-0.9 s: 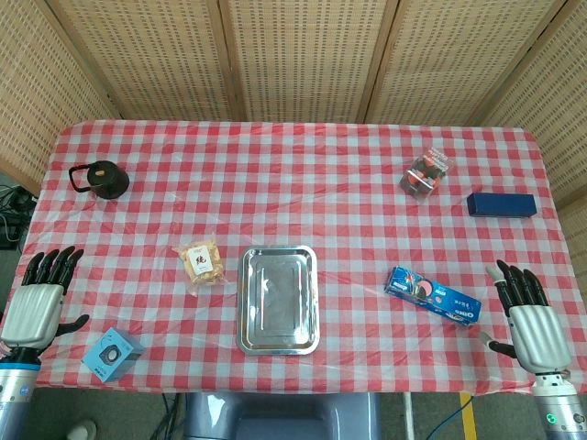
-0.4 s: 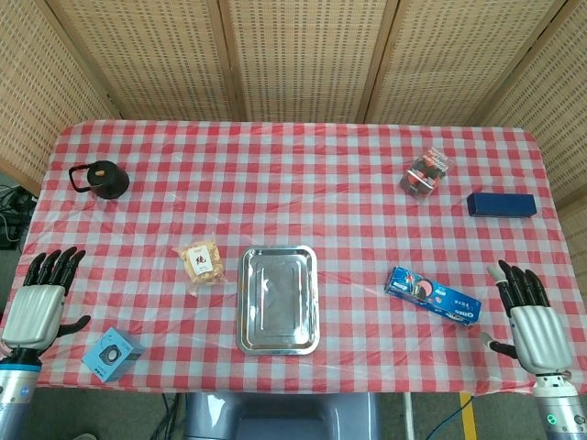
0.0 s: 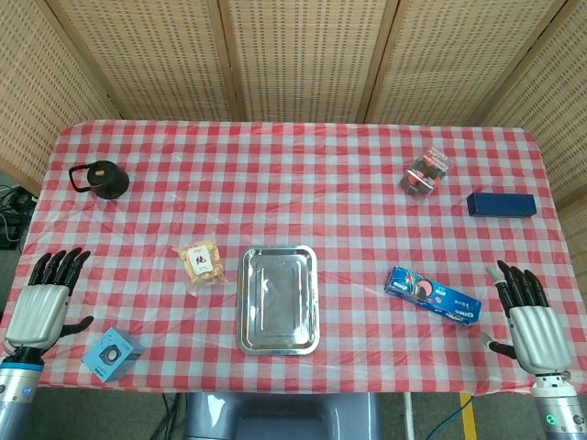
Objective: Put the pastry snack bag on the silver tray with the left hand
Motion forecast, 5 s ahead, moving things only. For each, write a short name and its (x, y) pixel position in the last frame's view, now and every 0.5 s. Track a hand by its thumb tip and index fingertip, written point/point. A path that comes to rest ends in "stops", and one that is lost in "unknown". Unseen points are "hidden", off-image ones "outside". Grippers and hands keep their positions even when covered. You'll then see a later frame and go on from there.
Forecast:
pastry snack bag: (202, 263) (202, 263) (202, 263) (202, 263) (202, 263) (202, 262) (212, 259) (244, 270) (270, 284) (276, 286) (276, 286)
left robot hand: (92, 318)/(89, 253) (109, 296)/(118, 231) (150, 279)/(178, 220) (173, 280)/(205, 227) (184, 285)/(217, 236) (186, 278)/(213, 236) (195, 272)/(222, 232) (224, 281)/(255, 241) (252, 292)/(287, 250) (259, 297)/(296, 247) (199, 273)/(220, 214)
right robot hand: (482, 335)/(489, 268) (474, 338)/(480, 272) (480, 336)/(485, 269) (485, 332)/(496, 265) (489, 331)/(502, 263) (487, 332)/(499, 264) (487, 332)/(499, 264) (492, 331)/(505, 263) (496, 330)/(512, 262) stops

